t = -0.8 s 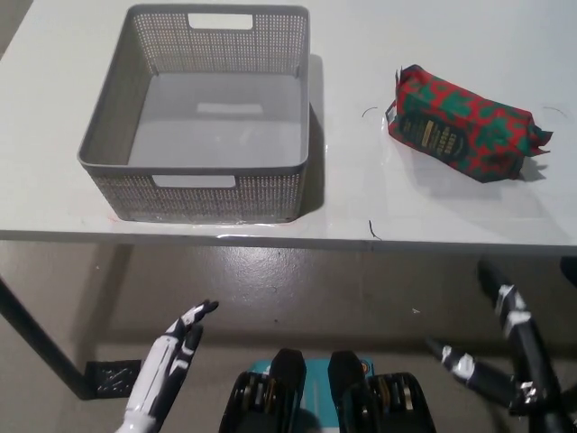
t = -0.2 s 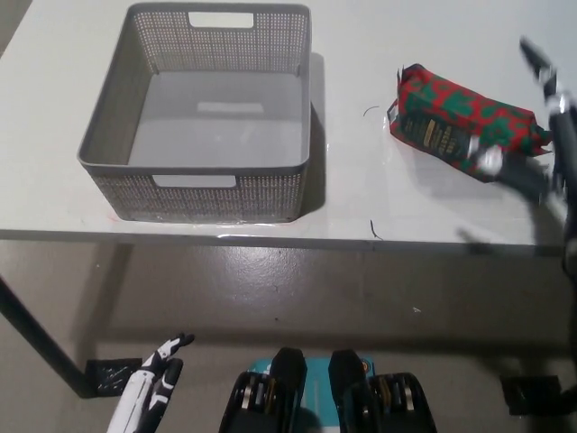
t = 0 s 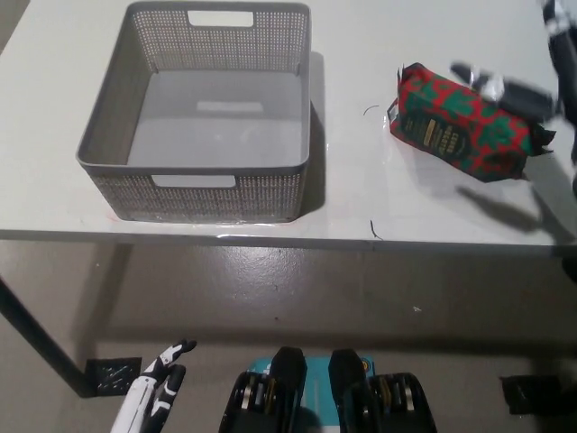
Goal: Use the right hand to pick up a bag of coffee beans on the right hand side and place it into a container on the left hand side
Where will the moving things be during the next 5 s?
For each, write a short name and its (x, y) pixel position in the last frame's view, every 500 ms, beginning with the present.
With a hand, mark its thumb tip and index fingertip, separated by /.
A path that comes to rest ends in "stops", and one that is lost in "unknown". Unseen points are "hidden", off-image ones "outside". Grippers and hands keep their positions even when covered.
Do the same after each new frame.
red and green coffee bean bag: (465, 124) (465, 124) (465, 124) (465, 126) (463, 126) (450, 112) hidden hidden hidden (175, 58) (175, 138)
left robot hand: (180, 367)/(187, 342) (182, 379)/(185, 349) (185, 381)/(188, 347) (178, 380)/(182, 345) (176, 379)/(181, 343) (176, 379)/(182, 343) (179, 380)/(184, 343) (186, 381)/(190, 344) (202, 387)/(202, 347) (209, 390)/(208, 347) (213, 389)/(211, 347)
right robot hand: (453, 67)/(536, 0) (419, 39)/(469, 0) (426, 95)/(453, 28) (439, 148)/(460, 90) (447, 162)/(459, 112) (441, 143)/(450, 82) outside outside outside (169, 2)/(197, 0) (195, 1)/(243, 0)

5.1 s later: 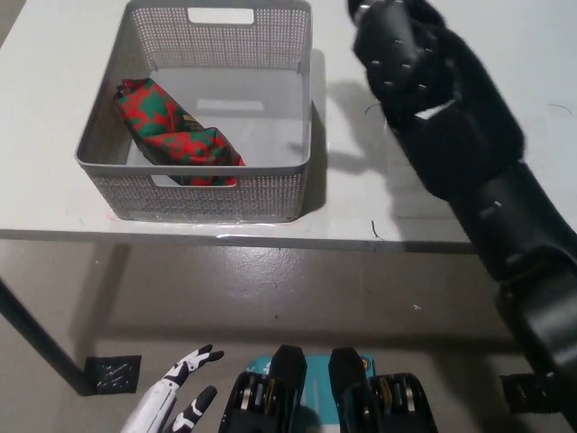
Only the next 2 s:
left robot hand: (214, 388)/(212, 345) (212, 389)/(210, 348) (201, 386)/(200, 351) (183, 367)/(185, 336) (172, 347)/(178, 312)
right robot hand: outside (304, 110)/(363, 0) (376, 345)/(423, 261) (389, 383)/(435, 324) (395, 367)/(438, 300)

